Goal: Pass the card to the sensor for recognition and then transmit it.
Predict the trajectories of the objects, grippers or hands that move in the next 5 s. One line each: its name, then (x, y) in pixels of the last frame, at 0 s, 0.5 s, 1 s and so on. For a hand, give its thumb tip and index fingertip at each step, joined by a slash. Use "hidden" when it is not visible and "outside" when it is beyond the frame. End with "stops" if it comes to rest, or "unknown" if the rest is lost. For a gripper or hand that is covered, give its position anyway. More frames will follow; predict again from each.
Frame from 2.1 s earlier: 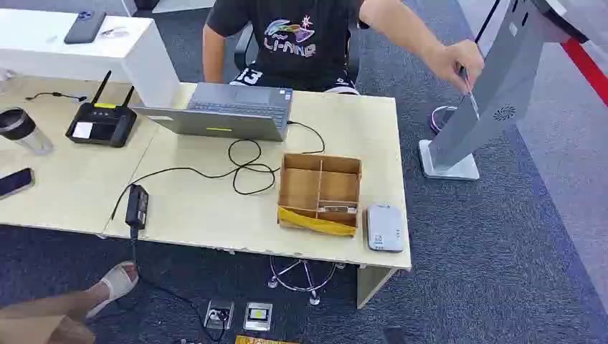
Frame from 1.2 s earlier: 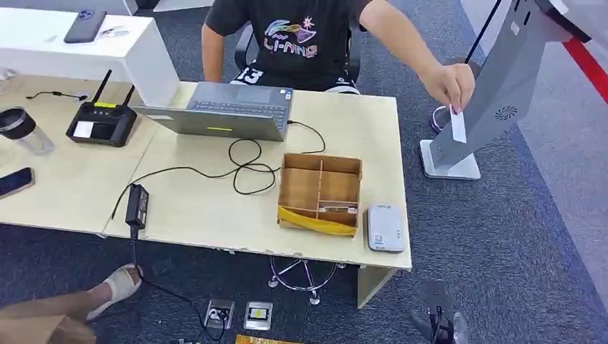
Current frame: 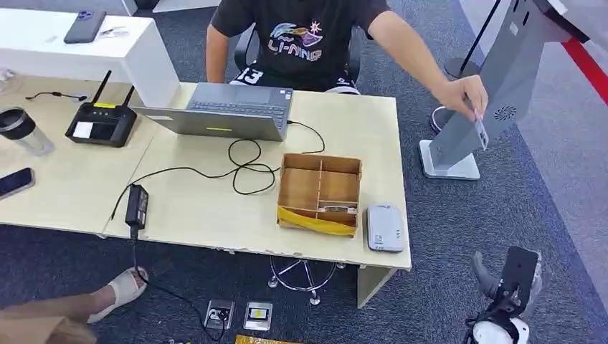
white ID card: (480, 129) (445, 114) (410, 99) (374, 124) (338, 148) (311, 167) (320, 162) (333, 163) (356, 177) (383, 197) (376, 216)
robot hand: (477, 255)/(537, 253) (403, 218)/(461, 180) (329, 181)/(385, 107) (321, 181)/(365, 111) (314, 181)/(345, 115) (310, 178)/(329, 124) (322, 167)/(328, 147) (338, 168)/(336, 159) (361, 181)/(358, 170) (389, 201)/(386, 189) (378, 220)/(375, 210)
human hand: (472, 118)/(480, 116) (437, 110)/(446, 109) (402, 102)/(412, 103) (370, 120)/(373, 121) (338, 138)/(334, 140) (313, 154)/(303, 157) (311, 147)/(301, 150) (330, 130)/(328, 132) (363, 136)/(373, 140) (362, 145)/(369, 149) (361, 147)/(368, 151)

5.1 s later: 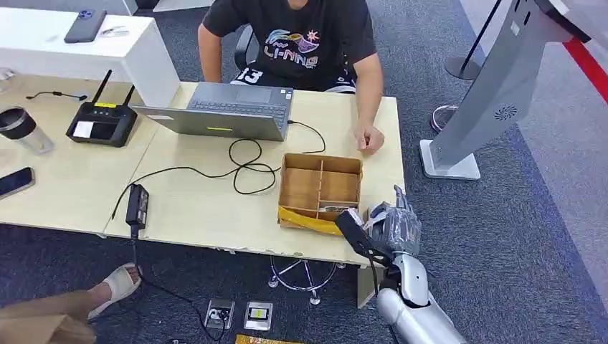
white ID card: (374, 220) (385, 224) (389, 222) (384, 200) (356, 138) (353, 117) (363, 118) (373, 129) stops
robot hand: (376, 223)/(372, 214) (388, 227)/(384, 219) (392, 226)/(388, 217) (385, 205)/(380, 194) (359, 143)/(353, 130) (354, 124)/(359, 95) (365, 139)/(388, 93) (414, 204)/(448, 159) (460, 280)/(503, 256) (452, 296)/(504, 281) (469, 251)/(538, 233)
human hand: (361, 147)/(368, 151) (360, 148)/(366, 152) (359, 148)/(365, 152) (345, 118)/(348, 128) (328, 108)/(335, 126) (338, 108)/(344, 121) (357, 112)/(368, 120) (374, 131)/(394, 143) (375, 152)/(399, 168) stops

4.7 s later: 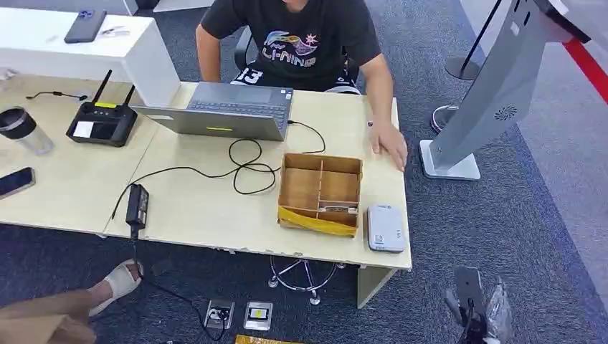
robot hand: (448, 294)/(500, 279) (483, 222)/(564, 202) (416, 206)/(491, 162) (348, 201)/(392, 137) (326, 208)/(346, 141) (333, 216)/(344, 155) (330, 224)/(335, 165) (327, 232)/(327, 174) (326, 231)/(324, 177) (329, 224)/(328, 177) (336, 222)/(335, 185)

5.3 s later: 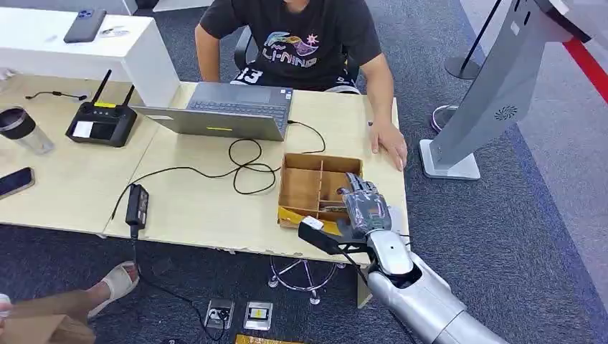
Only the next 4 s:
gold card: (337, 208) (337, 208) (337, 210) (337, 209) (336, 205) (332, 187) (316, 132) (306, 124) (296, 117)
robot hand: (340, 221)/(339, 191) (347, 214)/(347, 202) (347, 215)/(347, 205) (348, 214)/(348, 204) (346, 209)/(346, 200) (339, 191)/(339, 181) (326, 138)/(327, 127) (315, 130)/(313, 113) (305, 123)/(300, 99)
human hand: (375, 151)/(400, 168) (375, 151)/(400, 168) (375, 151)/(400, 168) (375, 151)/(400, 168) (375, 150)/(400, 167) (373, 142)/(398, 160) (330, 98)/(333, 115) (313, 102)/(312, 116) (297, 106)/(290, 117)

